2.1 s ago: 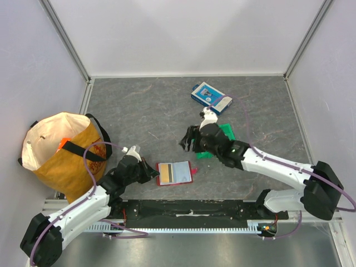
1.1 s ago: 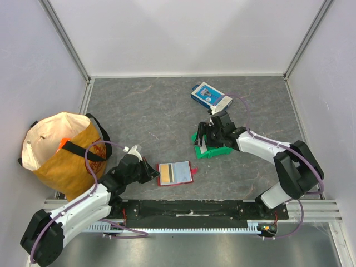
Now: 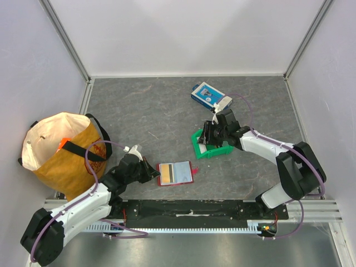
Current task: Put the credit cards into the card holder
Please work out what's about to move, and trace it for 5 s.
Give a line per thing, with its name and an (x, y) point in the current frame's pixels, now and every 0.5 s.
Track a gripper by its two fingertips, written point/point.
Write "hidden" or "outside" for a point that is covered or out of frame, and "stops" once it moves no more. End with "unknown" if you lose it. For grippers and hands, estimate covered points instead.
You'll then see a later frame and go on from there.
robot's right gripper: (198, 142)/(204, 143) (202, 143)/(204, 143) (203, 141)/(204, 141) (207, 142)/(207, 142) (206, 141)/(206, 141) (205, 141)/(205, 141) (215, 137)/(215, 137) (211, 140)/(213, 140) (208, 139)/(211, 139) (208, 140)/(208, 140) (205, 139)/(205, 139)

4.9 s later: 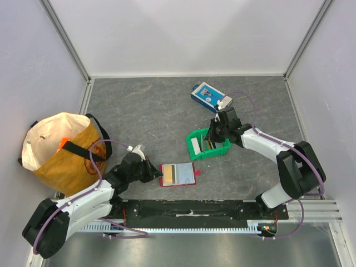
robot's right gripper: (205, 139)/(205, 139) (200, 138)/(207, 139) (192, 141)/(201, 143) (191, 144)/(197, 145) (193, 144)/(195, 145) (194, 144)/(194, 144) (191, 142)/(201, 143) (186, 147)/(199, 147) (187, 147)/(196, 148) (188, 147)/(194, 148) (189, 147)/(193, 147)

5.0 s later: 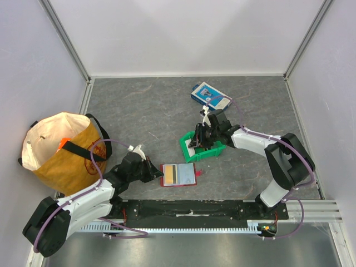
green plastic bin: (202, 145) (201, 145) (200, 146) (198, 146) (198, 146) (198, 146) (197, 146) (196, 146) (193, 147) stops
robot's right gripper: (189, 147)/(193, 147) (189, 145)/(194, 146) (186, 145)/(195, 146) (180, 147)/(189, 146) (181, 146)/(191, 146) (181, 148)/(189, 148) (182, 147)/(187, 147) (183, 147)/(186, 147) (185, 148)/(185, 148) (187, 143)/(187, 143) (195, 140)/(199, 140)

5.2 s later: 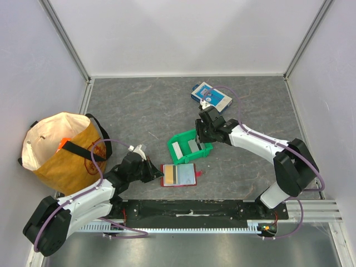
green plastic bin: (190, 147) (190, 147) (197, 145) (201, 143) (201, 143) (201, 144) (201, 144) (199, 144) (197, 144) stops
black credit card: hidden hidden hidden hidden hidden hidden hidden hidden (190, 146) (188, 145) (181, 153)
robot's right gripper: (196, 140)/(203, 139) (191, 139)/(198, 138) (204, 135)/(210, 134) (196, 136)/(207, 136) (184, 145)/(196, 144) (182, 146)/(193, 146) (183, 145)/(191, 144) (186, 145)/(190, 144) (189, 143)/(189, 143) (191, 143)/(191, 143) (198, 133)/(198, 133)

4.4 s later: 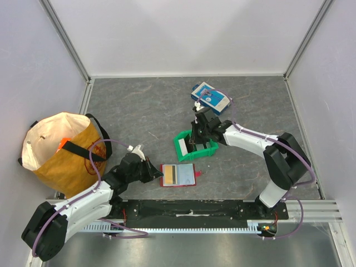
black credit card: (189, 144) (183, 151) (177, 159) (171, 166) (169, 164) (168, 163) (168, 163) (168, 163) (167, 163) (169, 163) hidden
robot's right gripper: (191, 142)/(191, 142) (198, 137)/(198, 137) (184, 150)/(184, 150) (173, 165)/(173, 165) (171, 162)/(171, 162) (170, 163)/(170, 163) (172, 166)/(172, 166) (169, 163)/(169, 163) (168, 165)/(168, 165) (171, 164)/(171, 164) (178, 166)/(178, 166)

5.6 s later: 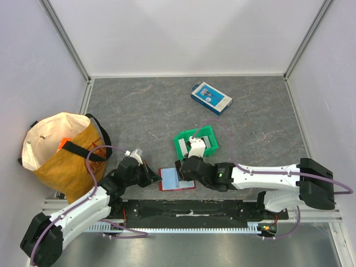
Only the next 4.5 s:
black credit card: (179, 170) (185, 165) (189, 158) (187, 164) (180, 176) (181, 175) (181, 172) (180, 174) stops
robot's right gripper: (181, 169)/(181, 169) (187, 163)/(187, 163) (195, 154)/(195, 154) (190, 161)/(190, 161) (183, 174)/(183, 174) (183, 174)/(183, 174) (184, 172)/(184, 172) (182, 173)/(182, 173) stops

